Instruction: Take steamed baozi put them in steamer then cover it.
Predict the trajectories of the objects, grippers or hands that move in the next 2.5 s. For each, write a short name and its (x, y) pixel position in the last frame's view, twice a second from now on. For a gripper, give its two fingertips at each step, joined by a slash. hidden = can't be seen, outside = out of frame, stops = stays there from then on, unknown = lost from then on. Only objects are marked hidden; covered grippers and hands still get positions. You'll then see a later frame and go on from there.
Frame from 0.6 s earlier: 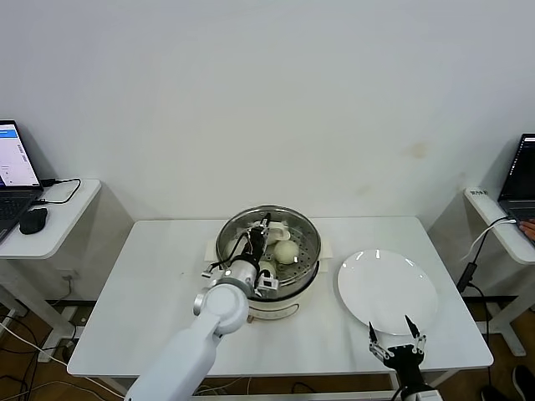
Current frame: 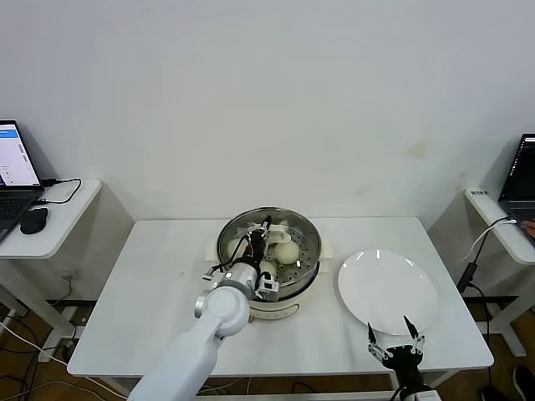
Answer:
robot's left gripper: (273, 217)/(273, 219) (271, 210)/(272, 222) (260, 212)/(266, 236) (206, 227)/(237, 247) (148, 293)/(186, 294) (141, 323)/(178, 320)
robot's right gripper: (409, 318)/(374, 322) (407, 319)/(373, 323) (407, 321)/(373, 325) (405, 324)/(371, 329) (398, 327)/(363, 334) (388, 332)/(353, 341)

